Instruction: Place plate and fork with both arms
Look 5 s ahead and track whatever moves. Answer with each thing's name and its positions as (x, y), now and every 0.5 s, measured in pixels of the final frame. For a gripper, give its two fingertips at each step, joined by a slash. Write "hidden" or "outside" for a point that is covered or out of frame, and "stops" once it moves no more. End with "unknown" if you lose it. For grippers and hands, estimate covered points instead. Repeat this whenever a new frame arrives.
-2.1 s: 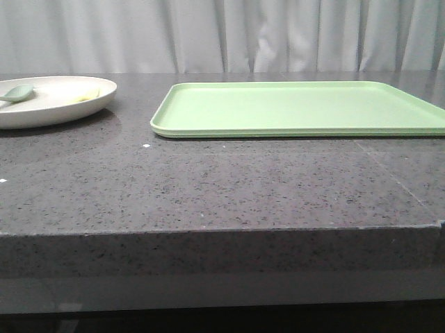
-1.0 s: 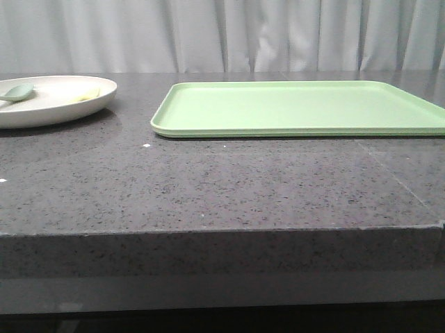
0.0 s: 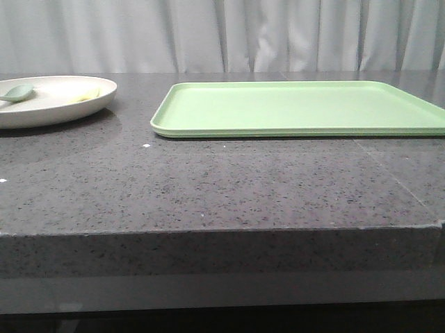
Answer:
cream round plate: (40, 102) (40, 102) (40, 102) (40, 102) (40, 102) (40, 101) (40, 101) (40, 101) (41, 99) (46, 93) (112, 79)
yellow plastic fork: (85, 96) (85, 96) (85, 96) (85, 96) (84, 96) (84, 96) (83, 96) (83, 96) (84, 97) (85, 99) (160, 84)
pale green spoon: (10, 95) (10, 95) (10, 95) (10, 95) (9, 95) (9, 95) (8, 94) (8, 94) (12, 90) (20, 80) (83, 70)
robot's left gripper: outside outside outside outside outside outside outside outside outside outside (39, 72)/(40, 72)

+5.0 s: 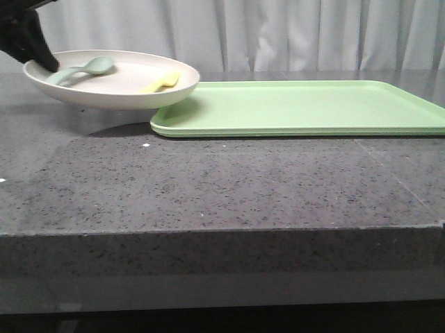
cream round plate: (111, 79) (231, 66) (264, 73) (269, 81) (274, 88) (278, 95) stops
yellow plastic fork: (159, 84) (273, 67) (299, 73) (301, 80) (303, 87) (305, 93) (307, 96) stops
pale green spoon: (82, 70) (191, 59) (221, 70) (226, 76) (232, 83) (236, 89) (236, 91) stops
robot's left gripper: (38, 72)/(40, 72) (149, 67)/(151, 66) (190, 78)/(192, 78) (204, 89)/(206, 88) (203, 93)/(205, 92) (201, 98)/(212, 91) (187, 61)/(213, 48) outside outside outside outside

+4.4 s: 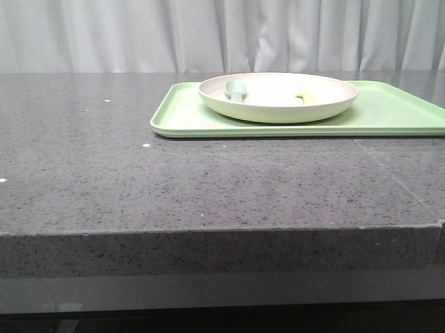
yellow plastic fork: (308, 98) (308, 98) (308, 98) (308, 98) (308, 98) (308, 97) (305, 98) (306, 96) (321, 83) (367, 27) (410, 80)
robot's right gripper: outside outside (332, 48)/(381, 45) (316, 74)/(359, 72) (305, 90)/(348, 91) (303, 97)/(345, 99) (310, 100)/(331, 101) (314, 99)/(326, 100) (324, 82)/(336, 83) (379, 16)/(392, 17) (420, 81)/(434, 81)

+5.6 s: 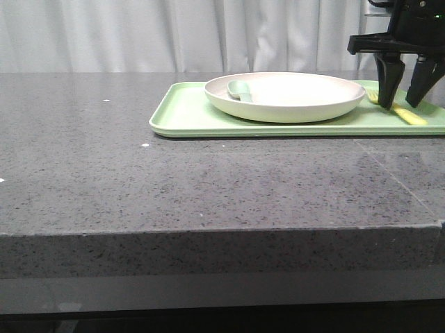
robot's right gripper: (404, 104)/(428, 105) (412, 42)/(444, 44) outside outside outside stops

